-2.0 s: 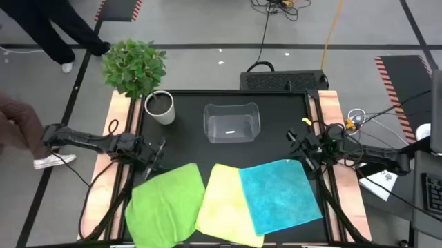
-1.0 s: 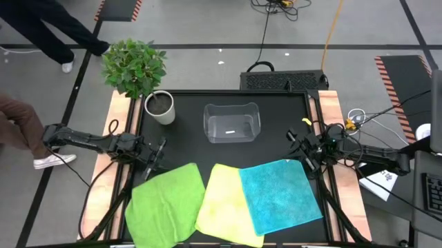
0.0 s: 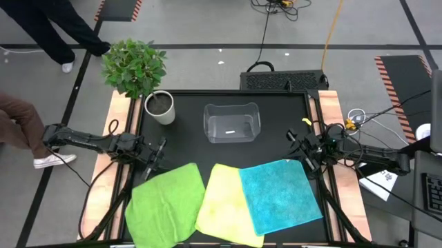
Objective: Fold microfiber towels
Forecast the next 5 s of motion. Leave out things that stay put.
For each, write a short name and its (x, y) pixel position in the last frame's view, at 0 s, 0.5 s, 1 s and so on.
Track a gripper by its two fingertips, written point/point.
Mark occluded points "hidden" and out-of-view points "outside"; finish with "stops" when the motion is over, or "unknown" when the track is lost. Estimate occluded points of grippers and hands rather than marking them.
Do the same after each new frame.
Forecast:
left gripper: (168, 167)/(166, 170) (168, 167)/(166, 170) (168, 167)/(166, 170) (166, 163)/(164, 168) (164, 154)/(160, 163) (168, 151)/(166, 159) (180, 150)/(178, 157) (204, 162)/(202, 166) (219, 187)/(217, 189) (228, 203)/(226, 206) (239, 213)/(237, 216)

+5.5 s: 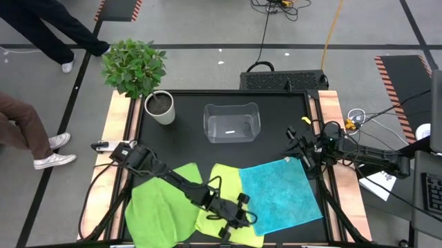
left gripper: (251, 223)/(249, 226) (252, 223)/(247, 232) (261, 228)/(255, 240) (262, 229)/(256, 241) (263, 232)/(260, 239) (263, 233)/(261, 237) (262, 234)/(261, 236) (263, 234)/(261, 236) (263, 233)/(262, 235) (264, 232)/(262, 234) (264, 230)/(262, 232)
right gripper: (281, 152)/(282, 155) (280, 152)/(282, 155) (278, 152)/(279, 155) (277, 152)/(278, 154) (277, 152)/(278, 154) (277, 152)/(278, 154) (277, 152)/(278, 154) (277, 152)/(279, 155) (278, 152)/(280, 155) (279, 152)/(281, 156) (278, 161)/(282, 167)

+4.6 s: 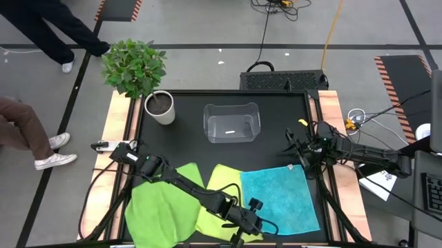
left gripper: (264, 232)/(262, 234) (263, 229)/(262, 231) (263, 229)/(262, 231) (264, 228)/(262, 230) (265, 228)/(264, 230) (266, 227)/(265, 229) (267, 228)/(265, 230) (268, 225)/(267, 227) (268, 224)/(267, 226) (263, 228)/(262, 230) (260, 231)/(259, 233)
right gripper: (279, 152)/(281, 156) (278, 164)/(281, 170) (279, 182)/(284, 189) (282, 198)/(289, 206) (283, 212)/(291, 221) (284, 227)/(294, 235) (283, 223)/(291, 233) (282, 219)/(289, 229) (275, 215)/(280, 226) (281, 217)/(284, 228) (286, 221)/(288, 230)

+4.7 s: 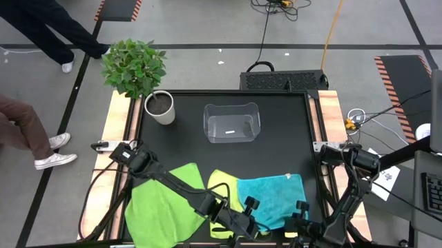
left gripper: (260, 231)/(259, 233) (260, 231)/(259, 233) (260, 232)/(259, 234) (260, 231)/(259, 234) (259, 229)/(258, 232) (259, 227)/(257, 230) (257, 228)/(254, 232) (255, 230)/(250, 237) (254, 232)/(248, 241) (254, 235)/(247, 244) (256, 236)/(248, 245)
right gripper: (285, 219)/(287, 229) (287, 222)/(289, 230) (290, 225)/(291, 230) (292, 225)/(293, 228) (295, 221)/(296, 224) (297, 216)/(298, 219) stops

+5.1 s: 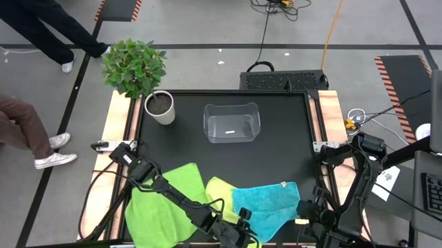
blue microfiber towel: (266, 208) (264, 208) (264, 208) (263, 207) (262, 204) (261, 204) (261, 205) (261, 204) (261, 204) (261, 203) (260, 200)
left gripper: (257, 235)/(249, 245) (255, 235)/(248, 244) (255, 237)/(250, 244) (256, 239)/(253, 243) (256, 233)/(254, 235) (257, 229)/(255, 234) (259, 236)/(255, 241) (263, 241)/(258, 246) (264, 228)/(260, 239) (258, 225)/(258, 236) (256, 221)/(256, 232)
right gripper: (296, 213)/(297, 216) (287, 207)/(288, 210) (287, 207)/(288, 210) (286, 204)/(286, 207) (284, 199)/(285, 202) (283, 195)/(284, 198) (283, 194)/(284, 196) (283, 192)/(284, 195) (283, 189)/(284, 192) (281, 186)/(282, 188) (278, 182)/(279, 184)

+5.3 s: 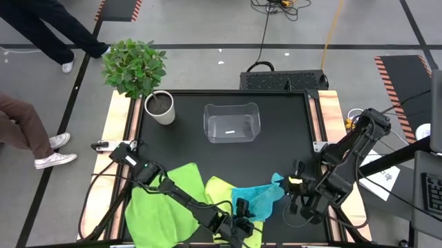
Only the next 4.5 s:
blue microfiber towel: (259, 198) (258, 193) (258, 189) (259, 187) (259, 187) (259, 188) stops
left gripper: (256, 216)/(256, 227) (256, 211)/(256, 222) (254, 207)/(255, 217) (250, 202)/(251, 212) (247, 196)/(248, 205) (245, 191)/(247, 198) (243, 187)/(245, 193) (241, 186)/(243, 192) (239, 184)/(241, 190) (240, 183)/(243, 188)
right gripper: (276, 180)/(276, 183) (273, 177)/(273, 179) (270, 173)/(271, 175) (269, 172)/(270, 174) (268, 173)/(269, 174) (267, 175)/(268, 177) (265, 177)/(266, 179) (264, 179)/(265, 181) (264, 180)/(266, 184) (264, 180)/(267, 185)

